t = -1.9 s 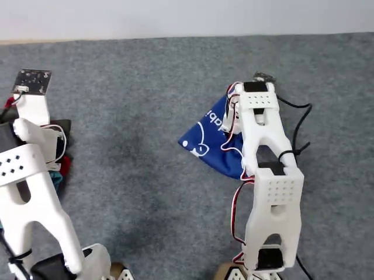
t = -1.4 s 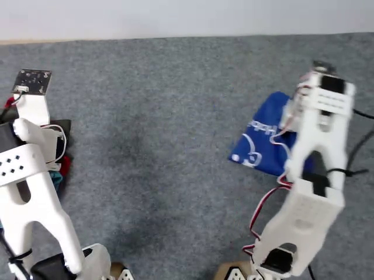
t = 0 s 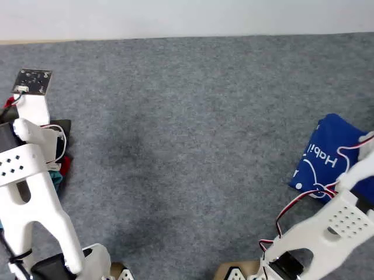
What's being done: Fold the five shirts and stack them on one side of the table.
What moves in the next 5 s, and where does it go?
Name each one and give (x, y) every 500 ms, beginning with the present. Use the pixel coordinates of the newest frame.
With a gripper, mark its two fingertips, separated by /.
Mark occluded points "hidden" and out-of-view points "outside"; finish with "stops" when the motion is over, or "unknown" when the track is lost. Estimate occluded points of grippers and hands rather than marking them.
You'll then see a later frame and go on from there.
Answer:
dark olive shirt: (25, 159) (25, 159) (25, 159) (25, 159) (25, 159) (25, 159) (25, 159) (25, 159) (25, 158) (39, 152) (109, 135)
left gripper: (38, 155)/(32, 155) (38, 155)/(32, 155) (38, 156)/(32, 156) (39, 161)/(32, 161) (40, 166)/(33, 166) (36, 169)/(26, 168) (9, 183)/(5, 169) (10, 188)/(6, 174) (19, 188)/(15, 183) (30, 163)/(25, 161) (110, 124)/(105, 122)
right gripper: outside (345, 147)/(354, 149) (323, 150)/(332, 152) (308, 153)/(316, 154) (306, 154)/(315, 154) (300, 149)/(308, 149) (287, 177)/(296, 177) (284, 187)/(292, 187) stops

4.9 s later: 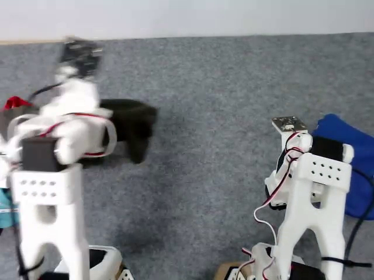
dark olive shirt: (85, 134) (178, 139) (176, 147) (171, 147) (173, 147) (169, 146) (164, 145) (174, 133) (184, 120) (193, 111) (198, 113)
left gripper: (87, 123)/(82, 121) (176, 125)/(169, 121) (147, 121)/(127, 115) (75, 122)/(54, 120) (63, 131)/(43, 129) (58, 135)/(38, 134) (59, 137)/(39, 136) (96, 141)/(77, 137) (132, 145)/(115, 138) (152, 142)/(136, 133) (107, 113)/(89, 109)
right gripper: (284, 187)/(292, 187) (283, 186)/(291, 185) (272, 178)/(283, 175) (247, 165)/(261, 159) (241, 156)/(254, 149) (230, 139)/(239, 134) (214, 117)/(219, 114) (223, 87)/(228, 84) (232, 57)/(237, 54) (246, 35)/(251, 32) (273, 41)/(278, 37)

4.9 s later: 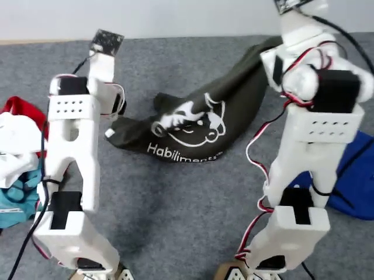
dark olive shirt: (196, 114) (206, 105) (209, 97) (120, 112) (152, 119) (164, 119) (165, 119) (170, 119) (176, 119) (181, 122) (182, 166)
left gripper: (112, 114)/(94, 110) (76, 106)/(56, 104) (43, 100)/(21, 100) (46, 118)/(24, 117) (76, 127)/(54, 125) (156, 156)/(138, 146) (168, 155)/(160, 150) (144, 143)/(140, 140) (108, 127)/(103, 124) (76, 116)/(72, 112) (109, 157)/(104, 153)
right gripper: (276, 44)/(282, 40) (252, 23)/(258, 19) (223, 3)/(230, 0) (127, 8)/(133, 4) (189, 43)/(194, 39) (226, 64)/(231, 60) (234, 66)/(239, 63) (254, 62)/(258, 58) (280, 56)/(285, 52) (301, 53)/(306, 49) (248, 98)/(252, 95)

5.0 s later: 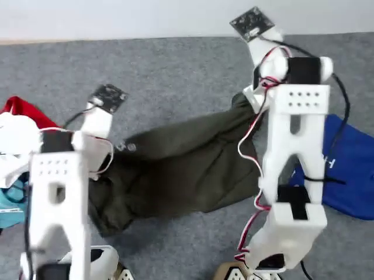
dark olive shirt: (182, 166) (184, 168) (186, 170) (186, 170) (185, 168) (183, 164) (183, 165) (183, 165) (182, 163) (179, 154) (170, 113)
left gripper: (108, 157)/(103, 153) (119, 157)/(110, 149) (130, 158)/(117, 145) (133, 167)/(123, 154) (135, 166)/(129, 156) (134, 152)/(130, 146) (133, 155)/(126, 142) (127, 149)/(120, 138) (124, 141)/(119, 134) (111, 121)/(107, 117) (55, 54)/(50, 50)
right gripper: (248, 98)/(252, 94) (246, 99)/(251, 95) (244, 99)/(249, 96) (244, 99)/(249, 96) (244, 99)/(249, 96) (245, 99)/(250, 96) (245, 99)/(250, 96) (246, 99)/(250, 95) (247, 98)/(252, 95) (255, 93)/(259, 89) (285, 69)/(291, 65)

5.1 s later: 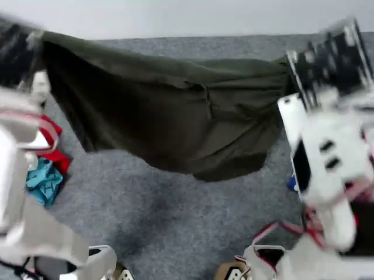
dark olive shirt: (168, 105) (171, 129) (173, 154) (177, 168) (179, 158) (181, 146) (185, 147) (189, 151) (191, 160) (187, 155) (182, 145)
left gripper: (44, 40)/(39, 36) (54, 64)/(49, 60) (64, 89)/(59, 85) (84, 105)/(79, 101) (106, 91)/(102, 88) (111, 73)/(107, 70) (115, 88)/(112, 84) (120, 103)/(116, 99) (122, 121)/(117, 113) (107, 105)/(102, 98) (87, 82)/(82, 76)
right gripper: (292, 65)/(297, 61) (285, 87)/(290, 83) (278, 110)/(283, 106) (266, 117)/(271, 113) (250, 95)/(255, 91) (248, 79)/(253, 76) (251, 88)/(256, 85) (255, 100)/(260, 96) (260, 121)/(265, 117) (264, 115)/(269, 111) (268, 102)/(273, 99)

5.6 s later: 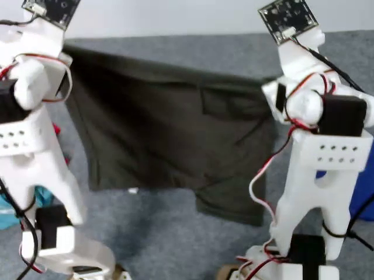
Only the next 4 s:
dark olive shirt: (176, 134) (178, 151) (178, 166) stops
left gripper: (63, 54)/(58, 50) (63, 105)/(58, 101) (75, 152)/(70, 148) (75, 153)/(71, 150) (75, 153)/(71, 150) (77, 153)/(72, 149) (78, 152)/(74, 148) stops
right gripper: (272, 87)/(277, 84) (266, 113)/(272, 110) (231, 142)/(239, 135) (213, 129)/(226, 120) (223, 121)/(236, 113) (215, 138)/(227, 129) (181, 128)/(191, 116) (194, 121)/(203, 112) (201, 128)/(207, 123)

